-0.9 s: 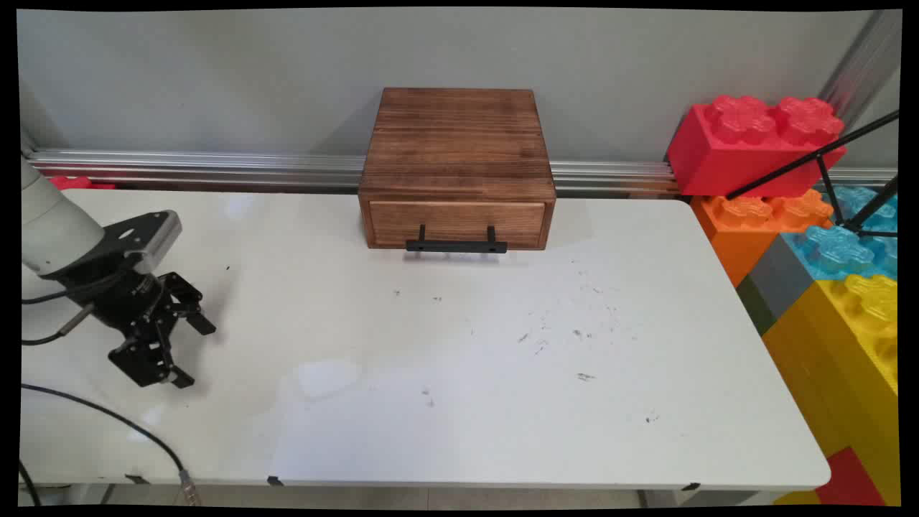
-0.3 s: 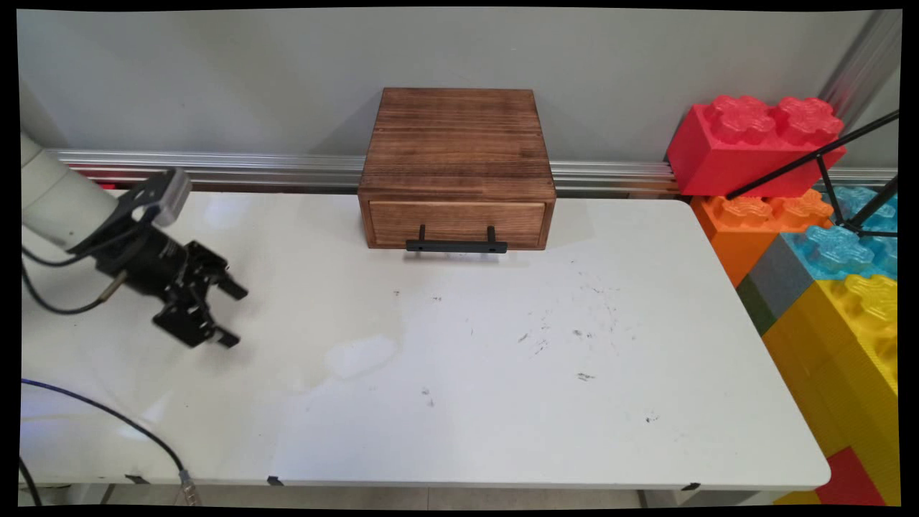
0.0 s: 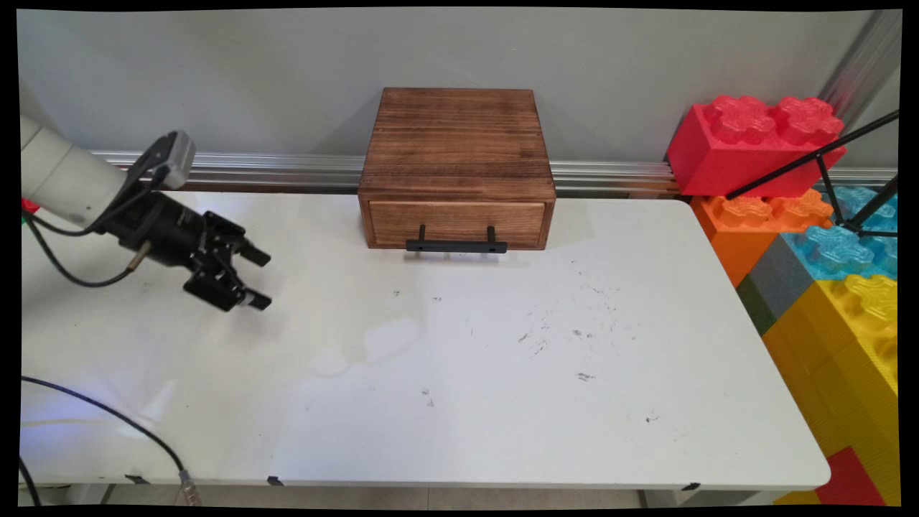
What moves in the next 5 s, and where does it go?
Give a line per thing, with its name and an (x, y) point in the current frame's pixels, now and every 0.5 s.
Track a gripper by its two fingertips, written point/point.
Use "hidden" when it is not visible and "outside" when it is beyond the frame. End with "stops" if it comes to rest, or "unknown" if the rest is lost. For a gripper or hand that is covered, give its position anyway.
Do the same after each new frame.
black robot gripper: (266, 261)/(266, 304) (281, 234)/(285, 276) (311, 217)/(318, 260) (354, 207)/(367, 249) (393, 214)/(406, 254) (432, 220)/(445, 258) (451, 227)/(462, 264) (455, 232)/(464, 270) (454, 235)/(461, 274) (452, 241)/(460, 280) (451, 246)/(458, 288)

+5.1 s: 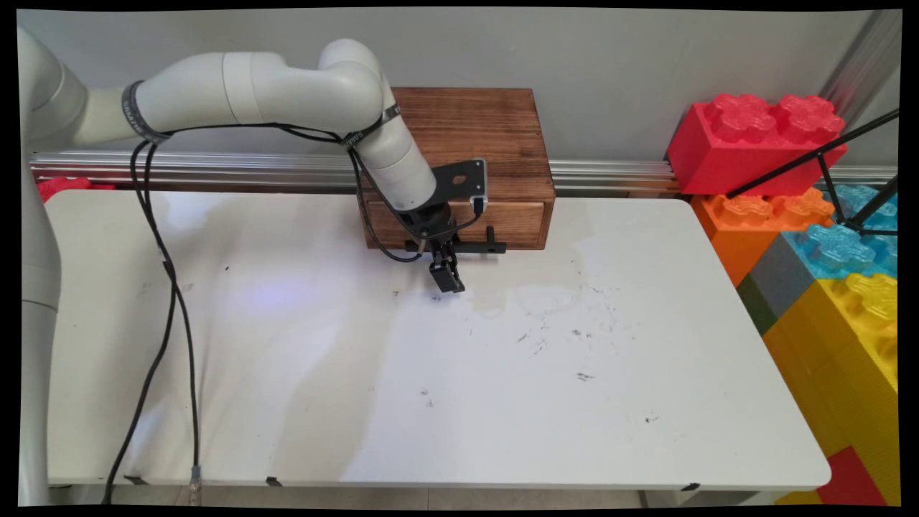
wooden drawer with black handle: (457, 175) (457, 177) (457, 178) (457, 191) (457, 207) (457, 222) (457, 236) (457, 249) (457, 264) (457, 275) (457, 279)
blue snack packet: hidden hidden hidden hidden hidden (461, 231) (461, 244) (461, 258) (461, 272) (461, 283) (461, 286)
black robot gripper: (451, 247)/(458, 289) (450, 250)/(457, 293) (450, 252)/(455, 297) (449, 270)/(454, 317) (448, 290)/(453, 340) (446, 310)/(452, 363) (444, 329)/(451, 387) (442, 349)/(450, 410) (440, 368)/(448, 434) (435, 382)/(443, 449) (431, 385)/(439, 452)

